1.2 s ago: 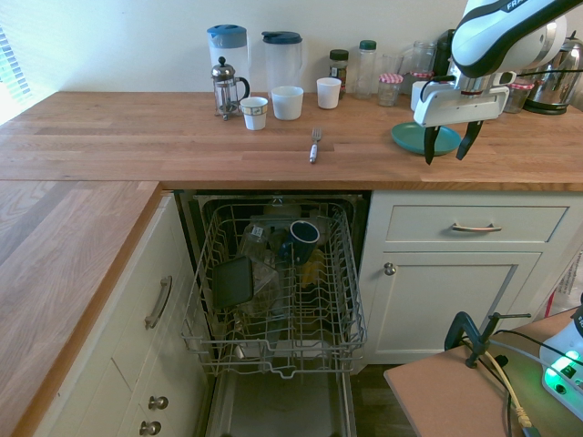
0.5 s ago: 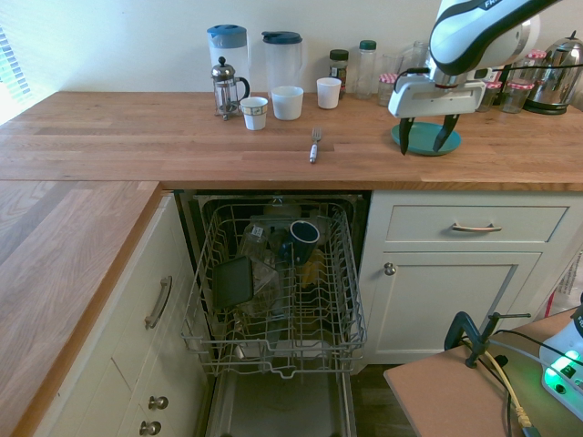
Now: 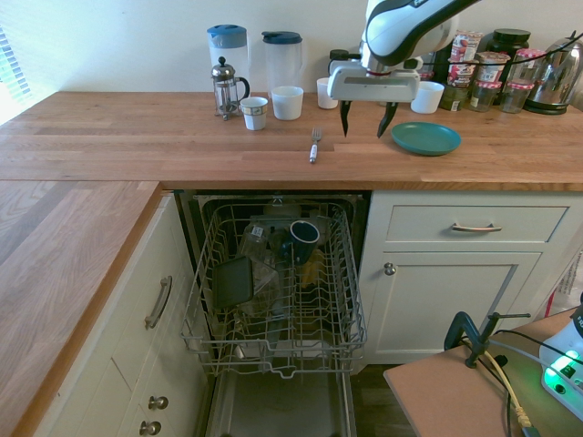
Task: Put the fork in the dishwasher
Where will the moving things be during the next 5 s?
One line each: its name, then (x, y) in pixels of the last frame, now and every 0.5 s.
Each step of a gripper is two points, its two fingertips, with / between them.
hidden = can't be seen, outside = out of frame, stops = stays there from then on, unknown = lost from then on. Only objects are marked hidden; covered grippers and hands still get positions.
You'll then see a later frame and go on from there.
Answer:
fork with white handle: (314, 146) (314, 146) (314, 146) (314, 146) (314, 146) (313, 146) (314, 145) (321, 127) (321, 145) (321, 177) (325, 223)
robot gripper: (345, 137)/(378, 137) (308, 137)/(340, 140) (299, 141)/(330, 144) (295, 143)/(325, 147) (300, 145)/(321, 147) (305, 147)/(317, 147) (312, 146)/(317, 147) (317, 130)/(324, 131) (318, 147)/(325, 148) (317, 177)/(324, 177) (321, 221)/(329, 221)

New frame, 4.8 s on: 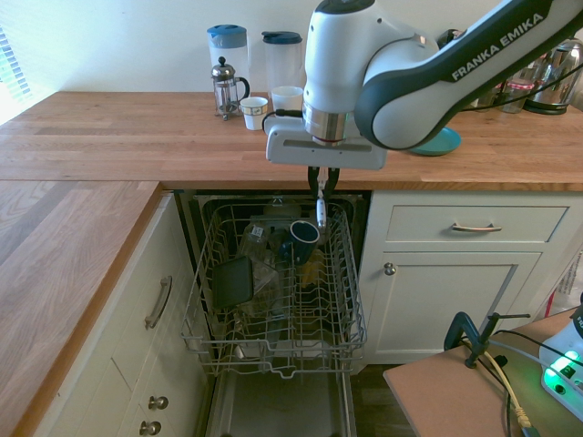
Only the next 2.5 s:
fork with white handle: (321, 202) (331, 253) (323, 276) (317, 290) (316, 297) (304, 320)
robot gripper: (316, 200)/(324, 200) (327, 249)/(336, 249) (320, 272)/(328, 272) (314, 287)/(322, 287) (312, 294)/(320, 294) (306, 294)/(320, 293)

